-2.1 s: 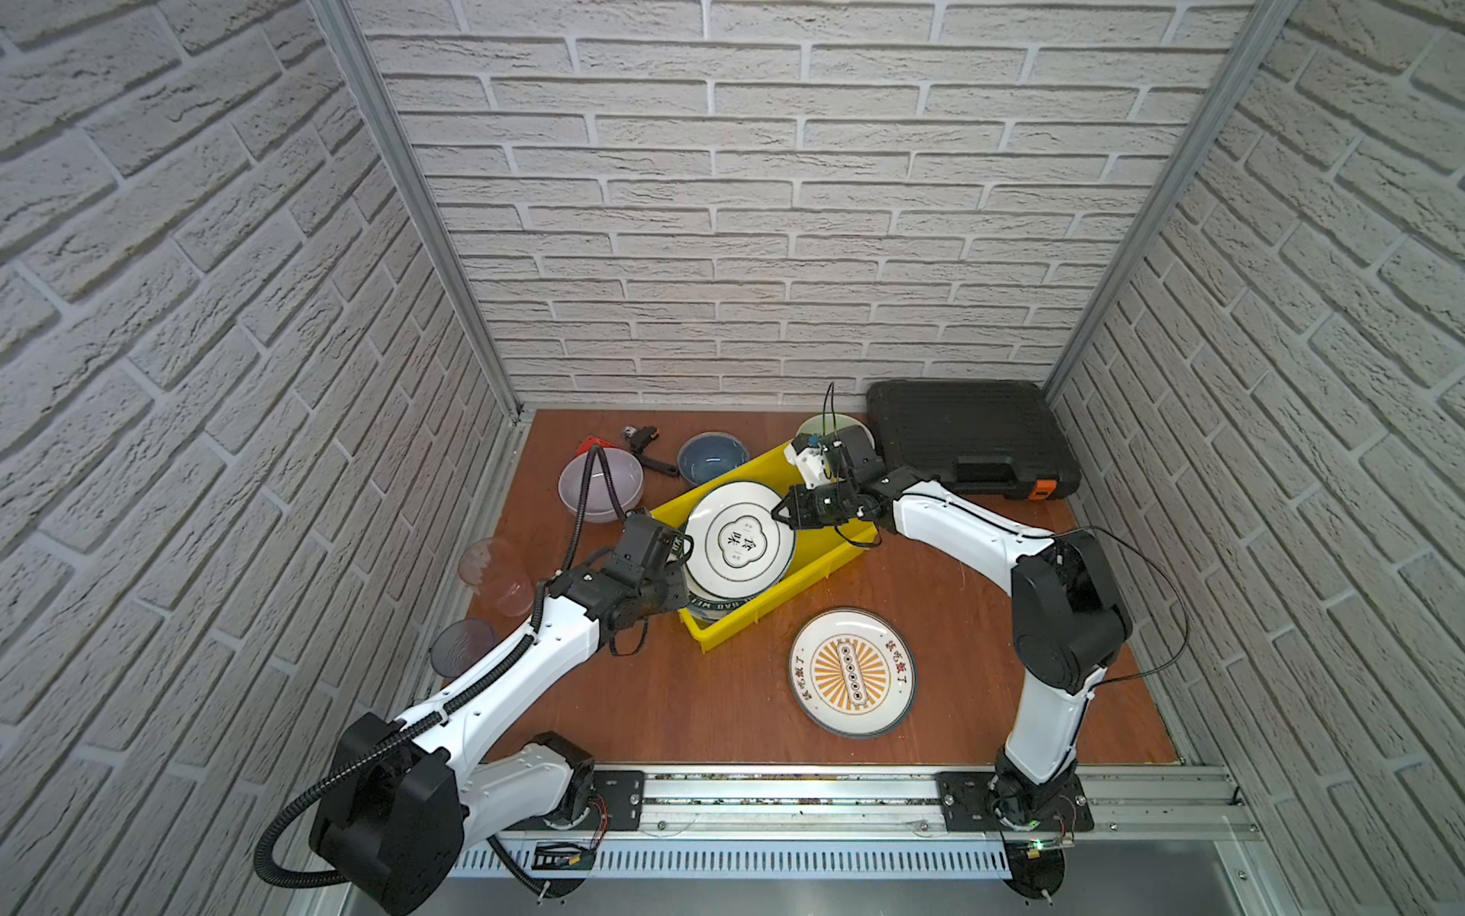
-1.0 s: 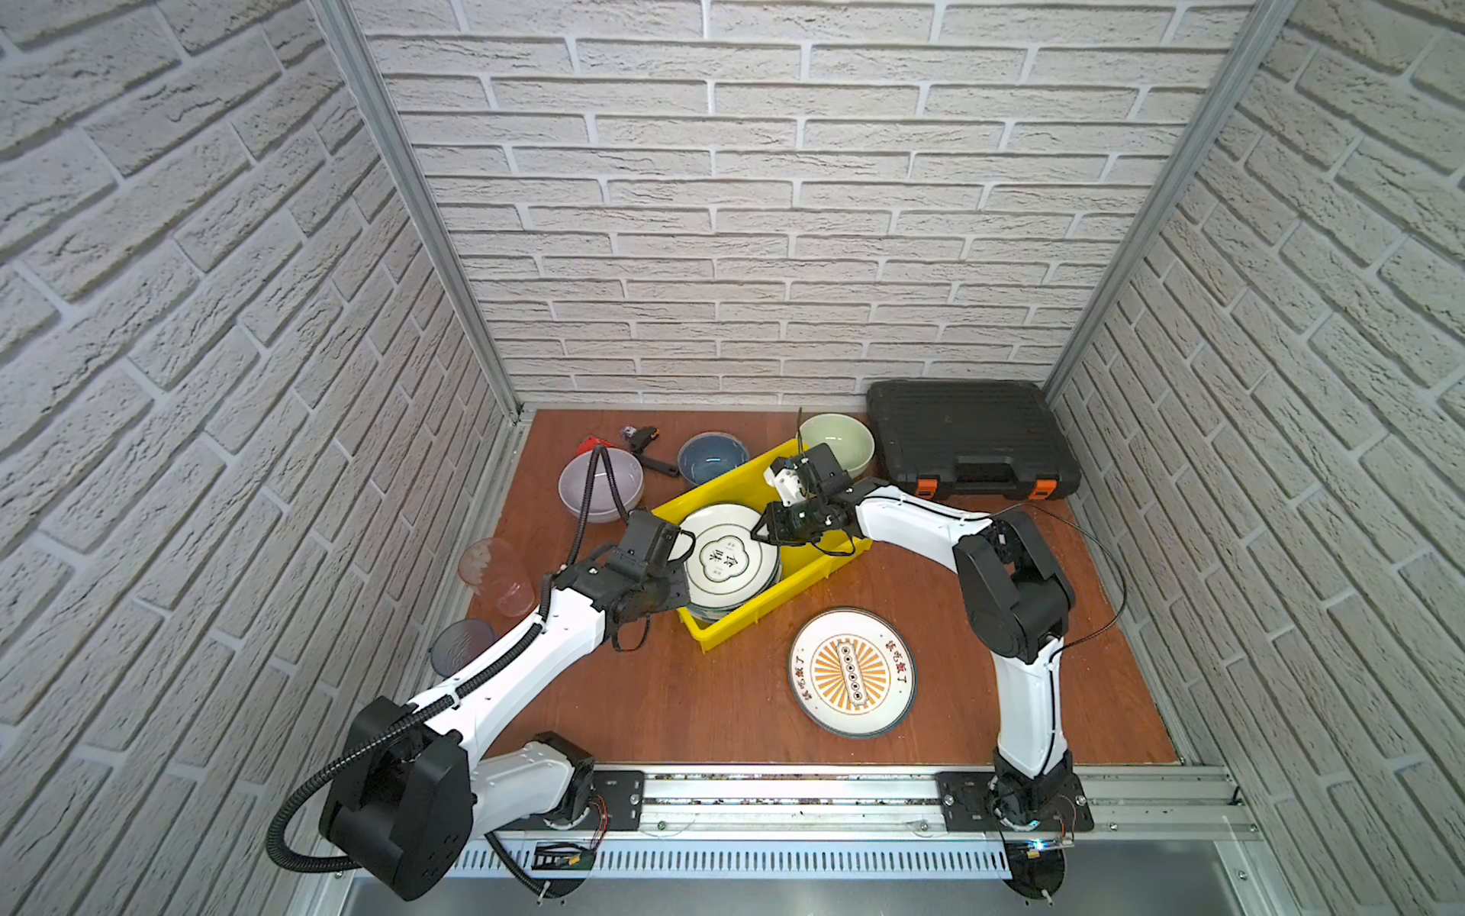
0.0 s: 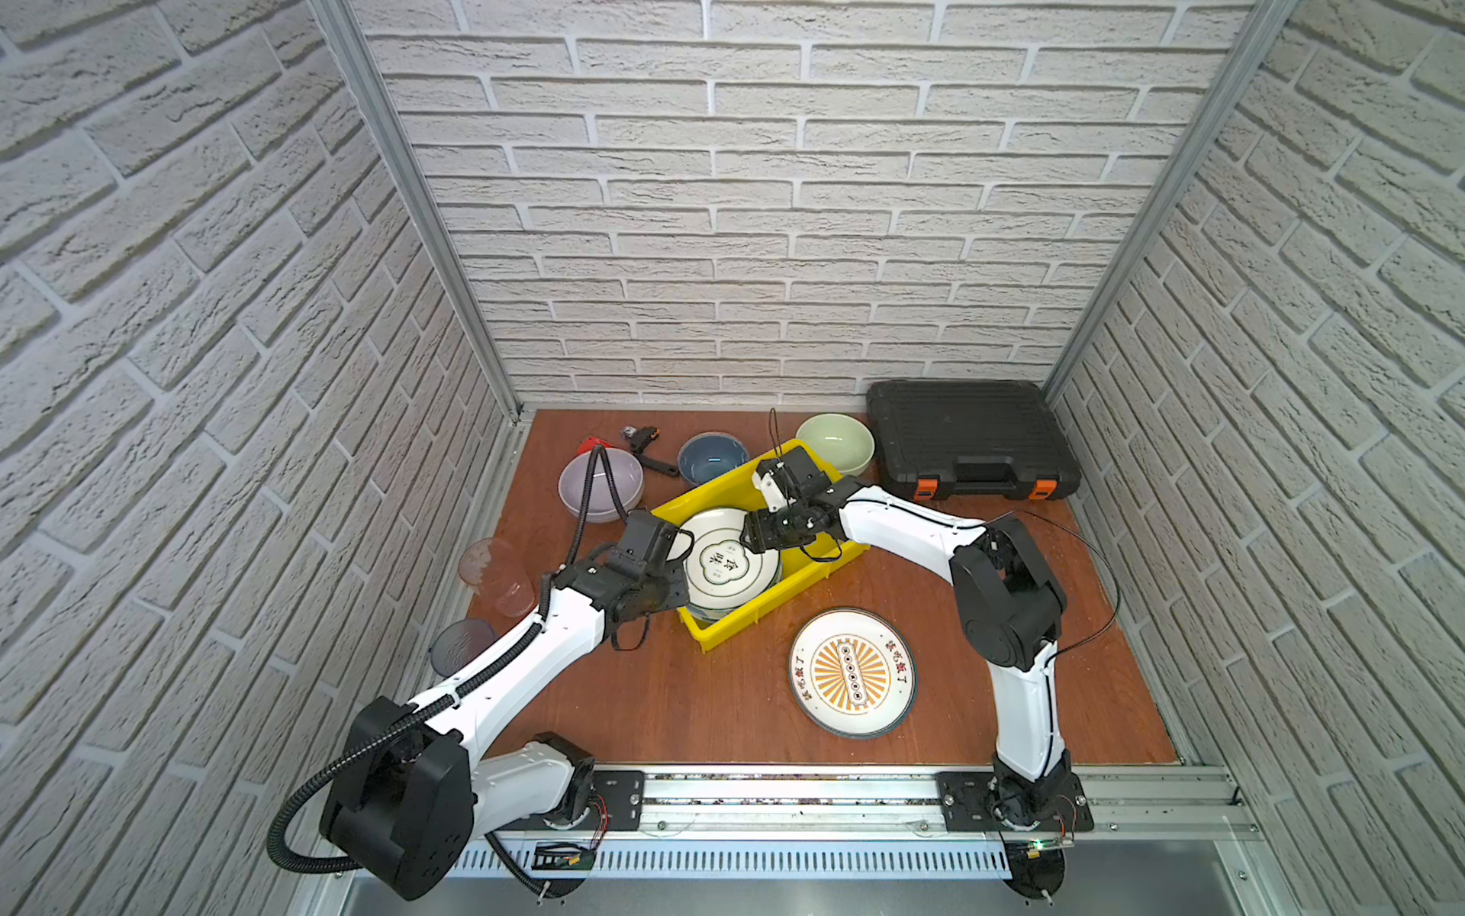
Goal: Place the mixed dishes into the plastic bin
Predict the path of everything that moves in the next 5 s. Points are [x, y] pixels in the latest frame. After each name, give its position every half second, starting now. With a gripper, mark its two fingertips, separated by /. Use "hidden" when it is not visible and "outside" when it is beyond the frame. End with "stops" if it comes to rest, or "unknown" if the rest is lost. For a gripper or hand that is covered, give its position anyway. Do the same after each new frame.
robot's left gripper: [658, 590]/[682, 582] [657, 589]/[681, 582] [658, 590]/[682, 583] [660, 591]/[683, 584] [658, 588]/[685, 580] [664, 579]/[698, 575] [726, 609]/[753, 616] [760, 654]/[784, 661] [781, 661]/[798, 665] stops
robot's right gripper: [742, 536]/[770, 531] [746, 532]/[776, 526] [742, 547]/[774, 537] [738, 550]/[770, 540] [743, 543]/[777, 533] [792, 531]/[826, 520] [864, 600]/[893, 598] [887, 638]/[916, 641] [896, 653]/[920, 657] [886, 660]/[903, 664] [887, 662]/[900, 665]

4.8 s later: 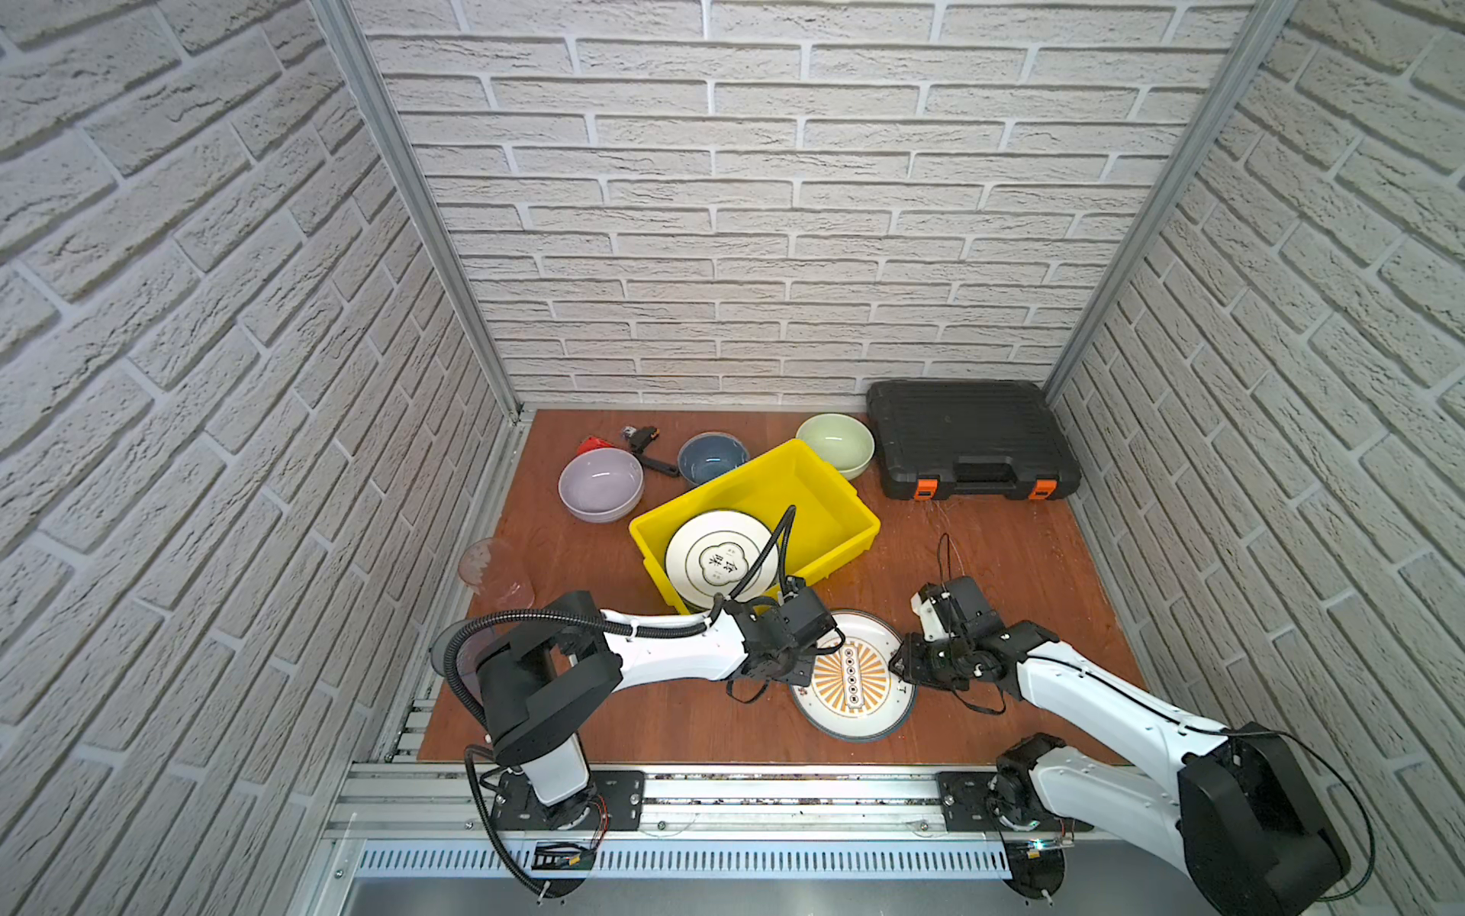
plate with orange sunburst pattern: [852, 673] [856, 671] [859, 670] [862, 653] [867, 614] [833, 566] [787, 547] [745, 535] [728, 548] stops
robot's left gripper: [790, 662]/[799, 664] [793, 662]/[802, 664] [793, 661]/[804, 663] [793, 631]/[813, 634] [711, 592]/[746, 590] [648, 611]/[689, 603] [631, 622]/[672, 612] [624, 628]/[667, 617] stops
robot's right gripper: [886, 662]/[901, 666] [886, 650]/[896, 653] [890, 643]/[892, 644] [899, 629]/[901, 630] [905, 583]/[907, 583] [865, 525]/[867, 525] [813, 499]/[816, 499] [773, 505]/[775, 505] [757, 518]/[759, 518] stops

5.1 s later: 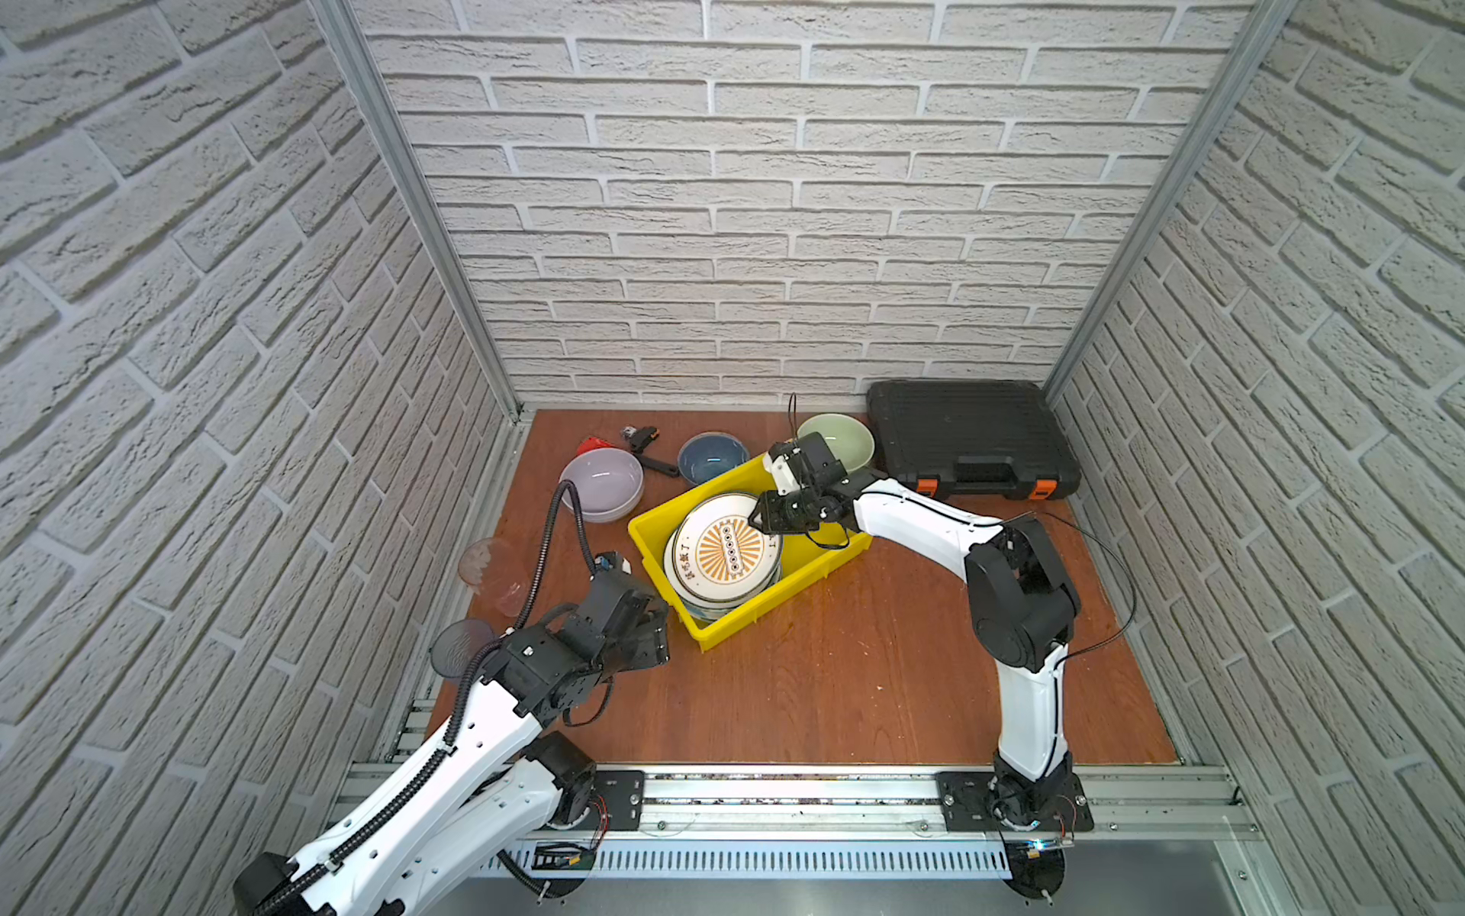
robot's left gripper: [617, 638]/[663, 626] [617, 637]/[663, 626] [619, 638]/[665, 627] [621, 638]/[666, 627] [622, 637]/[667, 626] [623, 638]/[668, 627] [623, 637]/[668, 627] [624, 624]/[668, 611] [634, 598]/[672, 586] [640, 587]/[672, 575] [650, 588]/[674, 579]
robot's right gripper: [747, 519]/[762, 519] [747, 527]/[767, 526] [748, 528]/[769, 525] [748, 530]/[769, 527] [747, 532]/[775, 527] [742, 538]/[769, 533] [746, 536]/[773, 531] [809, 489]/[835, 485] [857, 497]/[877, 494] [855, 507]/[867, 505] [856, 514]/[863, 513]

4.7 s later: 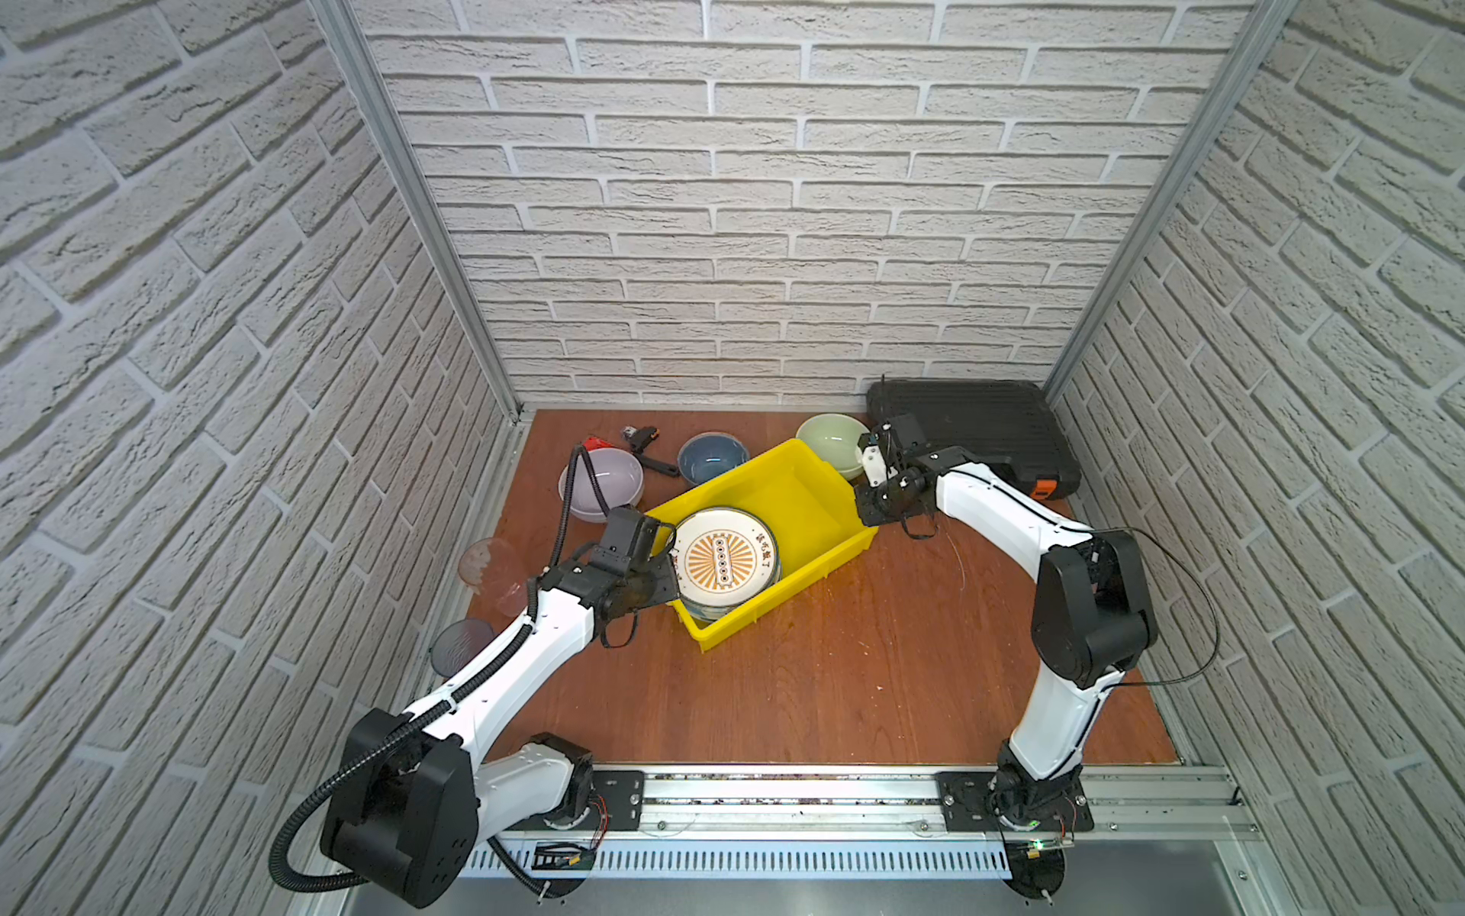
white plate with black markings: [723, 561] [718, 563] [734, 573] [761, 587] [777, 593] stops
plate with orange sunburst pattern: [721, 556] [717, 558] [734, 570] [761, 585] [777, 591] stops
yellow plastic bin: [755, 540] [752, 546] [772, 563] [803, 586] [820, 595] stops
robot's left gripper: [643, 587]/[673, 576] [651, 588]/[668, 581] [660, 591]/[672, 586] [686, 598]/[697, 596] [705, 588]/[717, 587] [677, 574]/[707, 568] [594, 497]/[625, 483] [556, 489]/[585, 475] [553, 499]/[583, 486] [568, 503]/[576, 499] [569, 507]/[572, 506]
robot's right gripper: [857, 510]/[866, 508] [857, 522]/[863, 521] [884, 576]/[889, 576] [920, 627]/[926, 627] [933, 640]/[940, 642] [942, 618]/[967, 623] [934, 595]/[968, 598] [919, 596]/[951, 594] stops

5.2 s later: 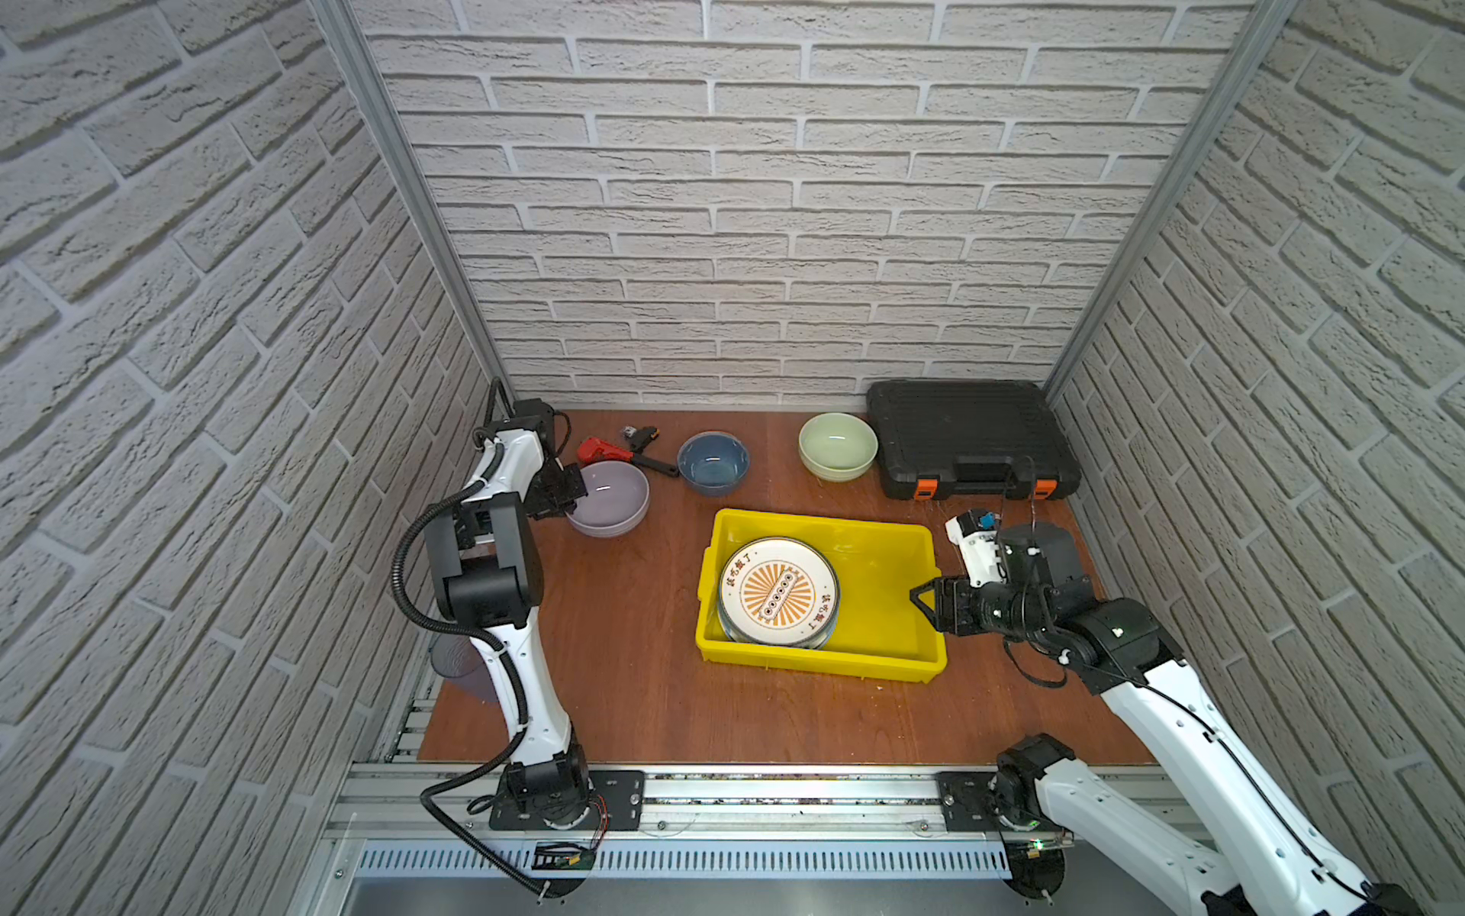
lavender bowl: [607, 499] [620, 481] [700, 502] [767, 545] [787, 566] [784, 569] stops
robot's left gripper: [567, 512]/[570, 511] [556, 482]/[560, 481] [655, 501]/[659, 500] [722, 529]/[726, 530] [743, 550]/[747, 551] [740, 562]/[744, 562] [737, 559]/[740, 560] [734, 557]/[743, 558] [724, 542]/[747, 544] [688, 600]/[710, 601] [699, 620]/[709, 620]
robot's right gripper: [912, 592]/[940, 589] [911, 591]/[940, 589] [911, 592]/[943, 590] [912, 593]/[944, 590] [912, 593]/[944, 590] [912, 593]/[944, 591] [911, 593]/[944, 591] [909, 592]/[941, 590] [913, 590]/[946, 589] [920, 605]/[953, 607] [925, 625]/[947, 627]

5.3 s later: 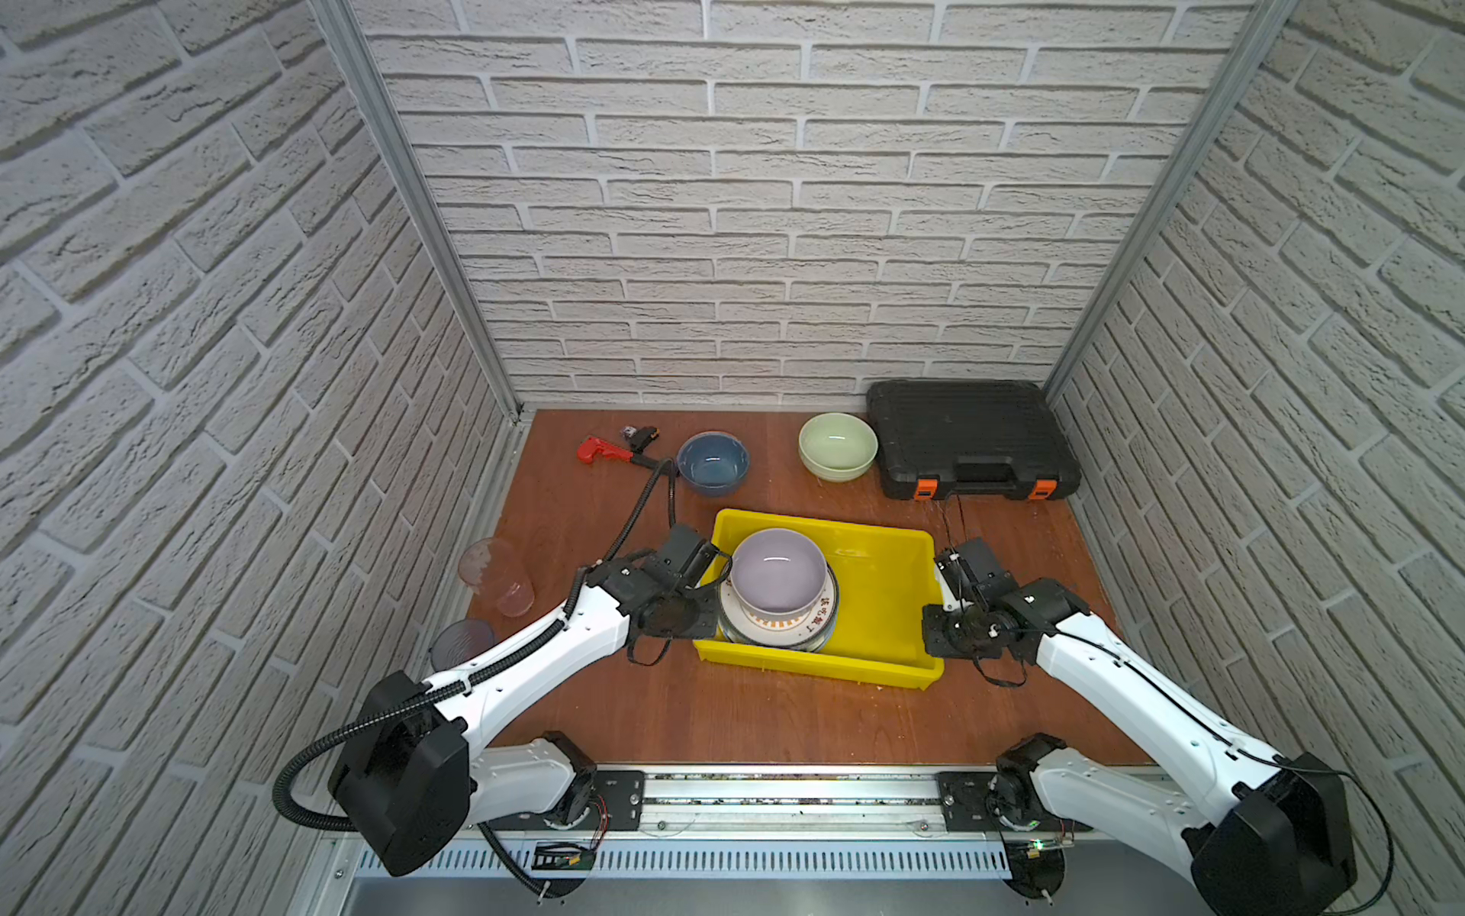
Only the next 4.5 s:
white plate with black markings: [778, 595] [766, 613] [755, 627] stops
plate with orange sunburst pattern: [778, 593] [766, 611] [755, 625] stops
yellow plastic bin: [820, 598] [811, 612] [803, 623] stops
lavender bowl: [778, 575] [764, 591] [753, 605] stops
robot's left gripper: [700, 620]/[706, 620] [683, 655]/[690, 654] [655, 660]/[682, 657] [625, 603]/[669, 593] [619, 590]/[668, 579] stops
robot's right gripper: [922, 634]/[934, 636] [915, 646]/[921, 647] [908, 628]/[938, 628] [879, 522]/[913, 519] [841, 468]/[869, 473] [841, 468]/[865, 480] [838, 470]/[859, 486] [845, 448]/[862, 466] stops

